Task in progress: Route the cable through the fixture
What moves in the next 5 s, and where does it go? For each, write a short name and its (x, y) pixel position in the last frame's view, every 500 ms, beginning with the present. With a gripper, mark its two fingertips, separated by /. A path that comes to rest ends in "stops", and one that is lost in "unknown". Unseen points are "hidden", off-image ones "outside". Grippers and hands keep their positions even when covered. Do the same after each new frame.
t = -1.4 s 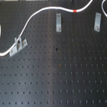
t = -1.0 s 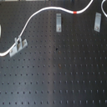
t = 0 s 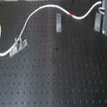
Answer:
white cable with red band: (55, 6) (54, 5) (54, 5) (53, 4) (53, 4) (53, 5) (53, 6) (54, 7) (54, 8) (54, 7) (56, 8)
robot gripper: (104, 7)/(105, 4) (103, 8)/(103, 5) (101, 9)/(101, 7) (98, 11)/(98, 8) (96, 13)/(96, 11) (96, 15)/(96, 13) (96, 14)/(97, 11) (97, 12)/(97, 9) (98, 10)/(99, 7) (101, 8)/(101, 6) (104, 7)/(104, 4)

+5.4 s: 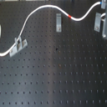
white cable with red band: (56, 7) (55, 6) (54, 6) (54, 6) (53, 6) (51, 6) (49, 5) (49, 5) (48, 5) (47, 6) (47, 6)
robot gripper: (103, 8)/(103, 5) (101, 6)/(101, 3) (96, 7)/(96, 5) (91, 9)/(92, 6) (89, 10)/(89, 7) (84, 10)/(85, 8) (80, 10)/(80, 7) (78, 13)/(78, 10) (75, 19)/(76, 16) (74, 24)/(74, 21) (74, 25)/(75, 22)

